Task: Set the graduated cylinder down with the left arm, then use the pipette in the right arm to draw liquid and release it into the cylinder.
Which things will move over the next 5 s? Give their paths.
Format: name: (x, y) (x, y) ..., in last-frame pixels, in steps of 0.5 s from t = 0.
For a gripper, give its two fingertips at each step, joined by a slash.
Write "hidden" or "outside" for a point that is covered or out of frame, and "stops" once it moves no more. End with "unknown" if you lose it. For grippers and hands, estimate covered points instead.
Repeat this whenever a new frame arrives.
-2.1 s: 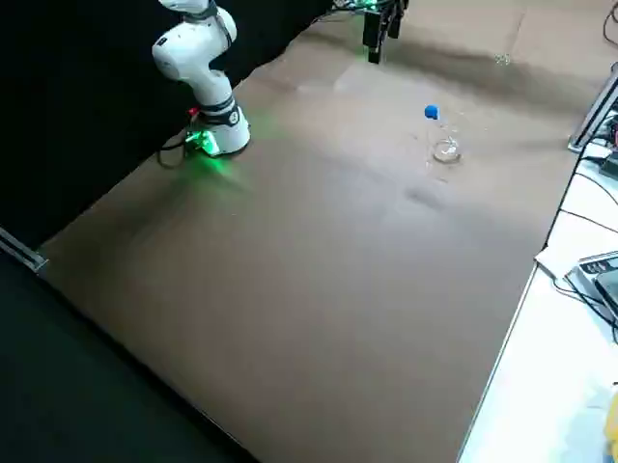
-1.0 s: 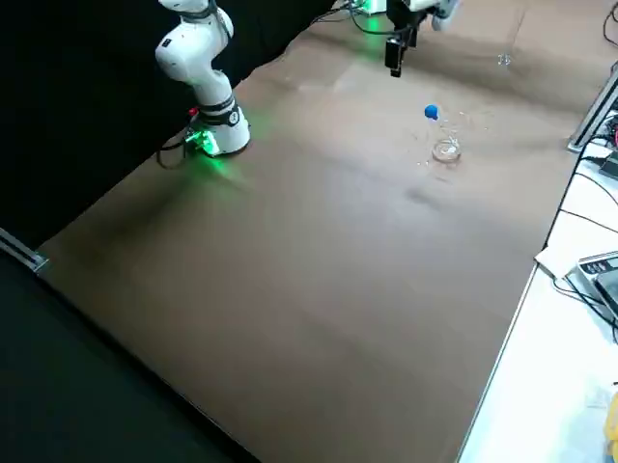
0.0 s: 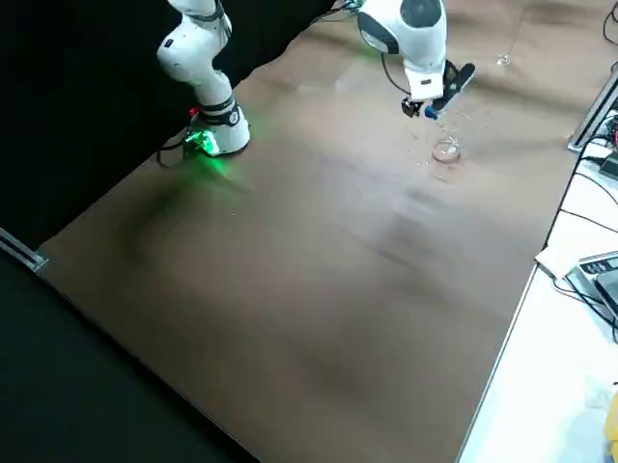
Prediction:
robot's left gripper: outside outside outside/(552, 0) (521, 13)/(545, 17) (519, 15)/(543, 18) (509, 26)/(533, 29) (503, 31)/(527, 35) (502, 33)/(525, 37) (499, 36)/(522, 40) (495, 40)/(518, 43) (499, 38)/(517, 42)
robot's right gripper: (416, 113)/(436, 89) (417, 117)/(432, 100) (420, 117)/(433, 103) (423, 116)/(431, 108) (425, 113)/(429, 109) (429, 110)/(432, 107) stops

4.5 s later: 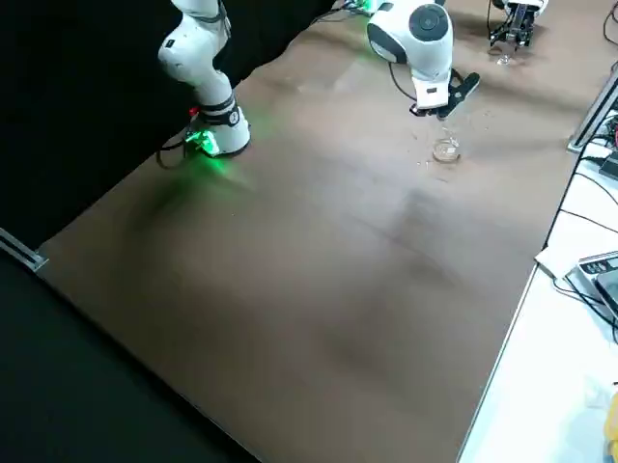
clear graduated cylinder: (513, 38) (512, 36) (511, 35) (511, 35) (511, 35) (513, 35) (513, 37) (496, 50) (478, 64) (473, 68) (468, 72)
robot's left gripper: (495, 40)/(518, 43) (498, 38)/(517, 42) (505, 36)/(516, 38) (504, 36)/(515, 38) (504, 37)/(513, 39) (503, 38)/(512, 39) (506, 38)/(516, 39) (488, 57)/(497, 60) (462, 75)/(471, 78) (456, 83)/(465, 87) (453, 80)/(473, 87)

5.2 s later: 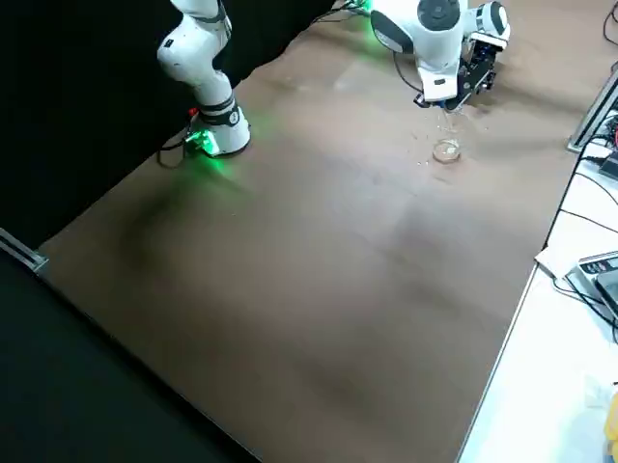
clear pipette with blue bulb: (446, 111) (447, 108) (447, 104) (448, 101) (447, 98) (449, 89) (452, 79) (453, 67) (455, 55) (457, 43) (460, 34)
robot's left gripper: (454, 79)/(479, 87) (469, 77)/(494, 84) (502, 37)/(524, 49) (520, 1)/(541, 16) outside outside outside outside stops
robot's right gripper: (432, 102)/(440, 92) (433, 98)/(441, 88) (434, 95)/(442, 85) (432, 91)/(440, 80) (431, 87)/(439, 76) (434, 79)/(443, 68) (434, 67)/(443, 55) (440, 48)/(449, 36) (440, 33)/(450, 21) (441, 27)/(450, 14) (443, 12)/outside

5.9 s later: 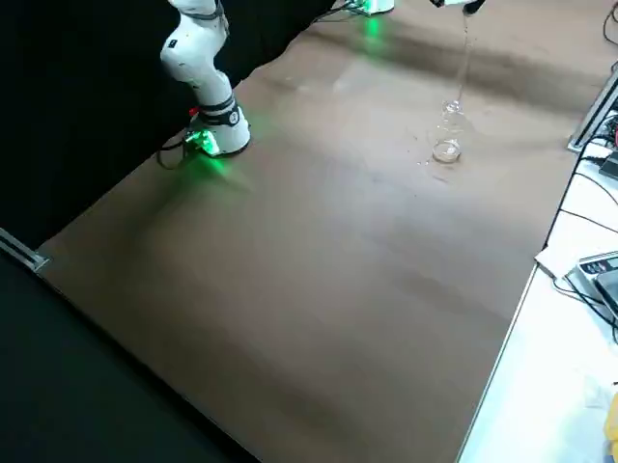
robot's right gripper: outside outside outside outside (451, 2)/outside (451, 4)/outside (451, 5)/outside (452, 3)/outside stops

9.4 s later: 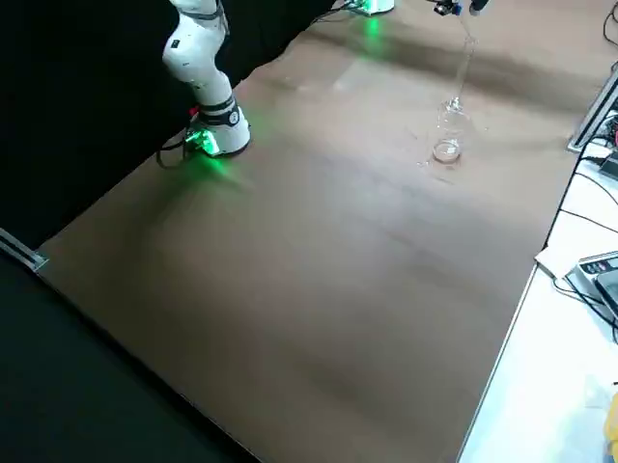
clear pipette with blue bulb: (463, 22) (463, 19) (463, 16) (472, 23) (469, 43) (459, 68) (449, 93) (447, 98) (445, 104) (443, 112) (441, 121)
robot's right gripper: (450, 9)/(452, 7) (447, 7)/(449, 4) (447, 2)/outside (455, 4)/(457, 2) (456, 33)/(458, 30) (441, 67)/(443, 64) (435, 80)/(437, 78) (433, 90)/(434, 88) (432, 96)/(433, 94) (430, 95)/(435, 89) (428, 96)/(442, 77)

